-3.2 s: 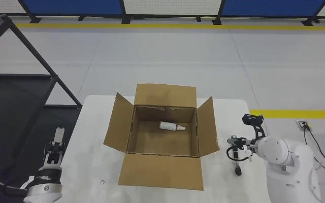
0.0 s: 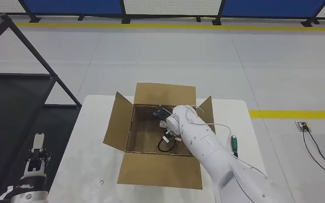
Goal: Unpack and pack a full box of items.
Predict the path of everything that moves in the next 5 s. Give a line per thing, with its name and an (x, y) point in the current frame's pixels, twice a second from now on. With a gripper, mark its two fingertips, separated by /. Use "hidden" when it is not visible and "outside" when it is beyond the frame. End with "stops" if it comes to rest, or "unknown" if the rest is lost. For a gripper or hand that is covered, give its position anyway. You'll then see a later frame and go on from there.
white spray bottle: (172, 126) (168, 130) (164, 133) (161, 136) (160, 135) (159, 132) (156, 124) (153, 115) (173, 108) (200, 103) (226, 97)
robot's right gripper: (162, 140)/(181, 124) (158, 147)/(173, 126) (156, 145)/(171, 124) (161, 147)/(169, 134) (158, 145)/(165, 134) (159, 137)/(162, 132) (159, 127)/(162, 123) (155, 118)/(158, 114) (160, 128)/(164, 122) (159, 121)/(164, 115) (219, 104)/(225, 102)

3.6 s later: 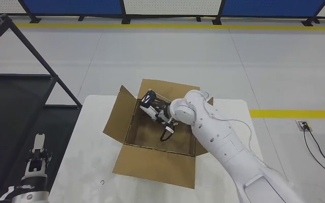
white spray bottle: (152, 113) (179, 107) (205, 101) (226, 101) (226, 121) (225, 142) (225, 154) stops
robot's right gripper: (153, 119)/(157, 114) (161, 128)/(164, 122) (163, 113)/(168, 108) (228, 111)/(235, 110) (227, 150)/(232, 150) (223, 158)/(228, 158) (221, 158)/(230, 159) (218, 155)/(237, 157) (224, 126)/(244, 126) (214, 126)/(232, 126) (222, 107)/(236, 120)

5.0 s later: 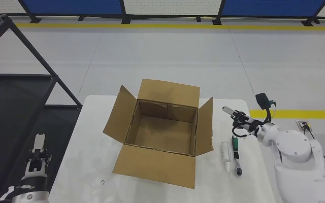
white spray bottle: (226, 155) (226, 155) (226, 155) (226, 155) (226, 155) (226, 155) (226, 155) (226, 155) (224, 156) (228, 139) hidden
robot's right gripper: (222, 107)/(236, 120) (208, 115)/(210, 117) (200, 120)/(200, 121) (193, 119)/(193, 119) (203, 115)/(203, 115) (219, 137)/(235, 141) (218, 149)/(243, 150) (212, 156)/(239, 152) (217, 156)/(230, 154) (223, 141)/(230, 141) (204, 116)/(213, 110)

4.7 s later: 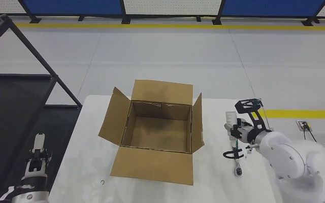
white spray bottle: (232, 127) hidden hidden hidden hidden hidden hidden (157, 137) hidden hidden hidden
robot's right gripper: (226, 126)/(234, 124) (178, 117)/(186, 110) (150, 118)/(157, 112) (151, 120)/(157, 114) (154, 128)/(157, 121) (155, 129)/(159, 122) (158, 134)/(162, 127) (158, 136)/(164, 126) (155, 132)/(162, 121) (143, 127)/(153, 113) (135, 128)/(153, 107)

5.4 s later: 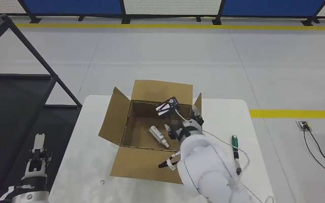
green-handled ratchet wrench: (236, 155) (236, 155) (236, 155) (236, 155) (237, 154) (240, 146) (222, 128) (175, 91) (149, 118) hidden hidden
robot's right gripper: (164, 128)/(197, 108) (220, 140)/(262, 137) (225, 158)/(256, 160) (230, 155)/(251, 159) (230, 154)/(244, 156) (236, 153)/(237, 153) (242, 126)/(243, 126) (175, 96)/(176, 95) (147, 115)/(147, 115) (165, 131)/(165, 130) (167, 133)/(168, 133)

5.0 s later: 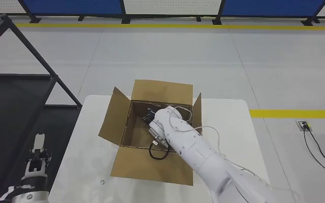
robot's left gripper: (41, 153)/(40, 134) (41, 153)/(40, 134) (41, 153)/(40, 134) (41, 153)/(40, 134) (41, 153)/(40, 134) (63, 133)/(79, 120) (72, 126)/(84, 117) (99, 125)/(99, 125) (120, 124)/(120, 124) (131, 121)/(131, 121) (137, 123)/(137, 123)
robot's right gripper: (167, 133)/(168, 133) (164, 138)/(171, 131) (154, 126)/(162, 118) (149, 126)/(167, 113) (145, 130)/(174, 110) (167, 109)/(194, 104) (202, 105)/(202, 105) (201, 113)/(201, 113) (185, 116)/(185, 116) (180, 117)/(180, 117) (177, 118)/(178, 118)

